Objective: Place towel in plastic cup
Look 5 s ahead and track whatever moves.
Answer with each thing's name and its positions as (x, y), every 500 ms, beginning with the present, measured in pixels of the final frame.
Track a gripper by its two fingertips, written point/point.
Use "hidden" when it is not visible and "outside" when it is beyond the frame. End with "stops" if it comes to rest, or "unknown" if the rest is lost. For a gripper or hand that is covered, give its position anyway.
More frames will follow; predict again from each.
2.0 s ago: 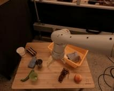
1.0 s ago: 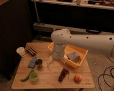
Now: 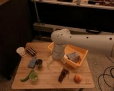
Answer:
robot's right gripper: (49, 65)/(63, 62) (54, 62)/(68, 60) (70, 56)/(84, 56) (70, 57)/(84, 56) (72, 52)/(86, 51) (73, 48)/(86, 47) (72, 51)/(83, 50) (71, 55)/(82, 53) (71, 57)/(81, 56) (72, 56)/(78, 56) (73, 54)/(74, 53)

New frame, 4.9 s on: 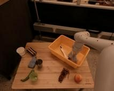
grey-blue towel: (73, 56) (72, 52) (63, 56) (53, 63) (43, 70) (39, 73) (35, 73) (28, 74) (29, 75) (30, 76) (31, 76)
robot's right gripper: (73, 54)/(74, 54) (72, 49)/(73, 49) (63, 52)/(64, 52) (51, 61)/(52, 61) (41, 69)/(42, 68) (40, 70)/(41, 69) (36, 71)/(37, 70) (26, 73)/(26, 72) (29, 74)/(29, 74) (29, 76)/(31, 72) (28, 79)/(34, 70)

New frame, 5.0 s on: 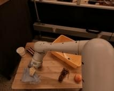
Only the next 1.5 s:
grey-blue towel: (31, 76) (33, 79) stops

